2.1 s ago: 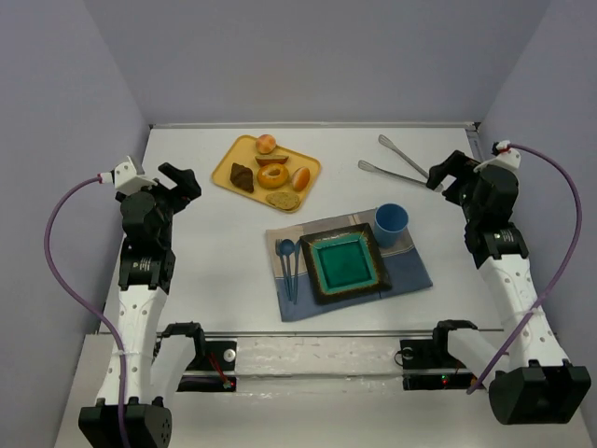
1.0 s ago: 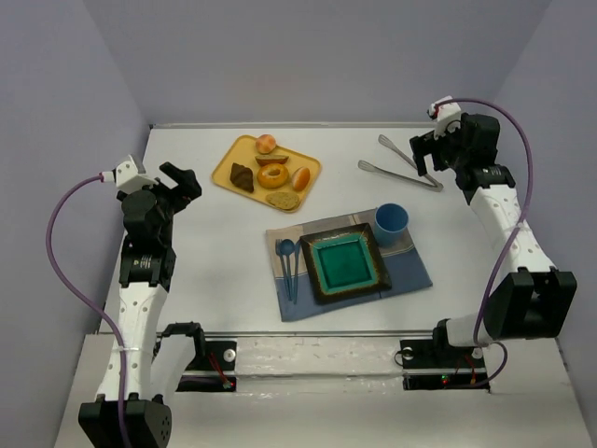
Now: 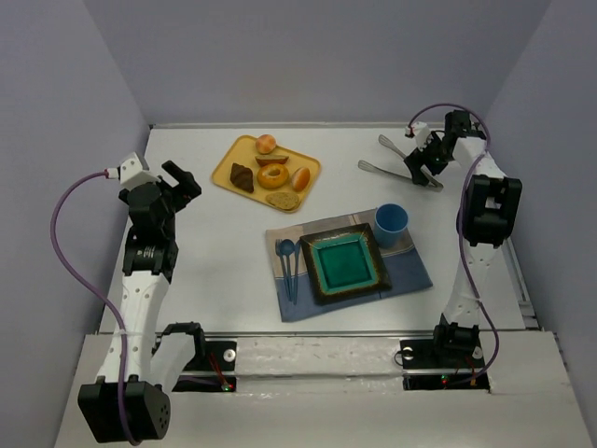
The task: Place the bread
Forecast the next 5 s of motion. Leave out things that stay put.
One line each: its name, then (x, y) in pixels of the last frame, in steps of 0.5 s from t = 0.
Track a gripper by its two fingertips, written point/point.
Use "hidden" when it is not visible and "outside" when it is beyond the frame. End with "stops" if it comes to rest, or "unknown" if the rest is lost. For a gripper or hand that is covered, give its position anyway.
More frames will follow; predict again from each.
metal tongs: (399, 166) (400, 163) (401, 158) (404, 137) (365, 141) (334, 160) (322, 169) (317, 177) (314, 182) (314, 181) (321, 181)
robot's right gripper: (415, 183)/(431, 165) (410, 183)/(427, 169) (413, 179)/(422, 172) (415, 145)/(420, 143) (372, 143)/(377, 142) (343, 169)/(354, 170) (326, 180)/(339, 182) (316, 184)/(330, 185) (319, 191)/(328, 191) (319, 191)/(328, 191) (328, 186)/(337, 186)

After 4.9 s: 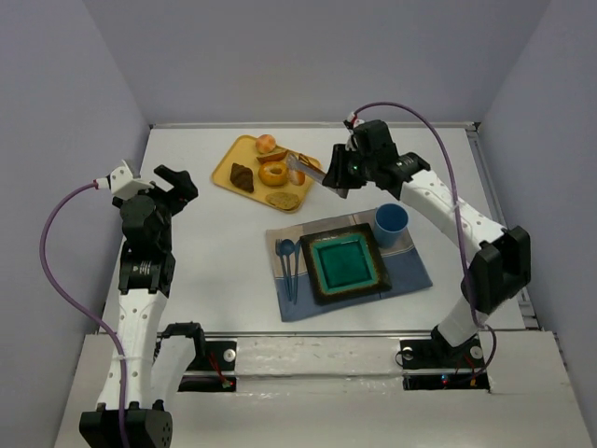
metal tongs: (316, 174) (349, 223) (356, 245) (359, 258) (360, 247) (359, 225) (372, 188) (392, 159) (391, 152) (389, 164) (390, 169)
oval bread roll: (296, 173) (323, 225) (329, 248) (333, 263) stops
robot's right gripper: (324, 183)/(333, 183) (361, 235)/(370, 234) (372, 269)/(381, 268) (370, 268)/(381, 266) (367, 259)/(379, 257) (368, 232)/(378, 231) (389, 148)/(399, 148) (422, 158)/(431, 156) (404, 163)/(413, 157) (400, 178)/(418, 166) (431, 144)/(464, 141)

